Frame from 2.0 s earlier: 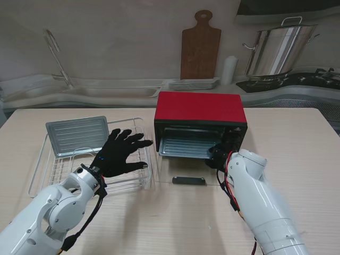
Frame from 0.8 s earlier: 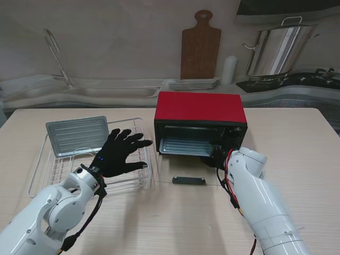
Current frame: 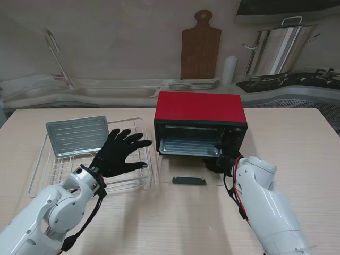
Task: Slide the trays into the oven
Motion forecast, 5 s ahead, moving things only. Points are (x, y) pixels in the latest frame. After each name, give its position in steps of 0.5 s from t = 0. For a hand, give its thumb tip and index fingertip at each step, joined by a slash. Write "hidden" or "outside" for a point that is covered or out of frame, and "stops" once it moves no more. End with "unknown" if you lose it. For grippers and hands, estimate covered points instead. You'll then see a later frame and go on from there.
ribbed metal tray: (191, 142) (191, 142) (191, 142) (191, 142) (191, 142) (191, 142) (191, 142) (191, 140) (191, 136) (191, 131) hidden
right hand: (215, 146)/(202, 157) (217, 155)/(210, 163) (225, 161)/(219, 165) (225, 164)/(220, 162) (215, 166)/(211, 159) (196, 169)/(192, 158) (182, 174)/(180, 161) (179, 175)/(177, 160) (179, 168)/(178, 153) (177, 159)/(179, 145) (174, 153)/(178, 139)

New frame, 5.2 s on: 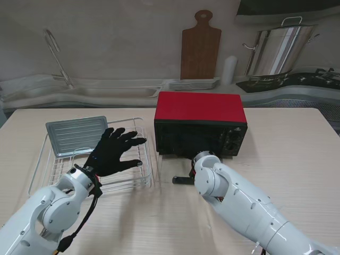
ribbed metal tray: (79, 137) (79, 137) (79, 137) (79, 137) (79, 137) (79, 137) (79, 137) (79, 137) (80, 138) (84, 134) (100, 134)
left hand: (142, 164)/(147, 140) (141, 164)/(146, 140) (141, 164)/(145, 140) (129, 156)/(131, 135) (112, 147)/(111, 127) (85, 131)/(82, 112) (72, 123)/(67, 108) (67, 127)/(64, 119) (61, 127)/(65, 122) (63, 126)/(66, 119) (76, 126)/(80, 118)
right hand: (173, 150)/(177, 137) (173, 148)/(176, 134) (173, 149)/(176, 135) (174, 161)/(182, 142) (176, 170)/(186, 149) (177, 172)/(187, 151) (180, 171)/(189, 150) (180, 170)/(190, 150) stops

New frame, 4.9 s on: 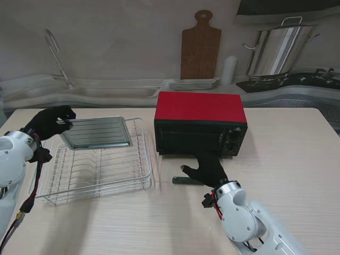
ribbed metal tray: (96, 133) (118, 140) (137, 147) (145, 151) (149, 152) (152, 152) (170, 152) (183, 154) (187, 156) (191, 159) (191, 158)
left hand: (72, 125)/(75, 117) (93, 131)/(97, 123) (112, 135)/(117, 129) (121, 138)/(126, 131) (125, 138)/(132, 130) (125, 139)/(131, 120) (127, 143)/(131, 121) (130, 147)/(132, 124) (134, 150)/(137, 127) (138, 154)/(141, 131) (140, 154)/(144, 131)
right hand: (181, 167)/(191, 149) (172, 169)/(187, 149) (165, 169)/(182, 150) (168, 164)/(177, 153) (171, 163)/(178, 155) (175, 162)/(182, 155) (191, 163)/(197, 158) (202, 164)/(207, 162) (205, 167)/(207, 167) (208, 169)/(208, 171) (207, 168)/(207, 172)

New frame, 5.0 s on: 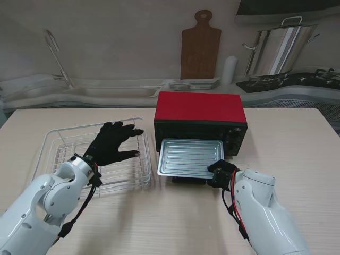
ribbed metal tray: (191, 158) (190, 161) (189, 160) (189, 158) (189, 156) (189, 155) (189, 154) (190, 154) (189, 154) (189, 153) (189, 150)
left hand: (140, 154)/(144, 131) (144, 155)/(149, 133) stops
right hand: (207, 168)/(207, 172) (207, 171)/(206, 174) (205, 169)/(205, 173) (205, 167)/(204, 171) (205, 165)/(203, 170) (205, 163)/(203, 168) (205, 162)/(203, 168) (205, 162)/(203, 167) (204, 162)/(203, 167) (204, 161)/(202, 166) (204, 158)/(202, 163)

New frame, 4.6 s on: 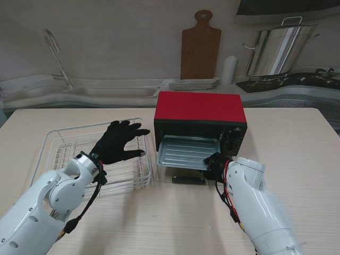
ribbed metal tray: (189, 152) (189, 150) (189, 147) (190, 145) stops
right hand: (203, 160)/(202, 166) (204, 157)/(202, 162) (205, 153)/(201, 159) (205, 150)/(201, 156) (205, 148)/(200, 155) (206, 146)/(199, 155) (208, 144)/(198, 155) (210, 142)/(197, 155) (211, 143)/(198, 156) stops

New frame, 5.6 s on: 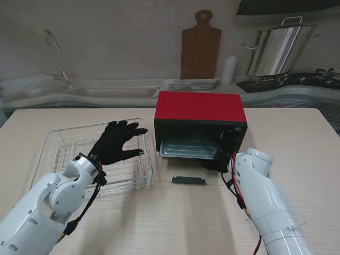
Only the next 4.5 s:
ribbed metal tray: (191, 145) (191, 145) (191, 145) (191, 145) (191, 145) (191, 145) (191, 145) (191, 144) (191, 140) (191, 134)
left hand: (143, 152)/(148, 131) (143, 152)/(148, 130) (143, 152)/(147, 130) (143, 153)/(147, 130) (143, 154)/(147, 132) (143, 156)/(148, 133) (143, 158)/(148, 135) stops
right hand: (214, 143)/(198, 157) (213, 143)/(199, 158) (213, 145)/(200, 159) (213, 150)/(203, 162) (210, 158)/(202, 163) (200, 164)/(194, 162) (190, 170)/(186, 160) (182, 174)/(180, 162) (179, 171)/(179, 157) (178, 161)/(182, 146)

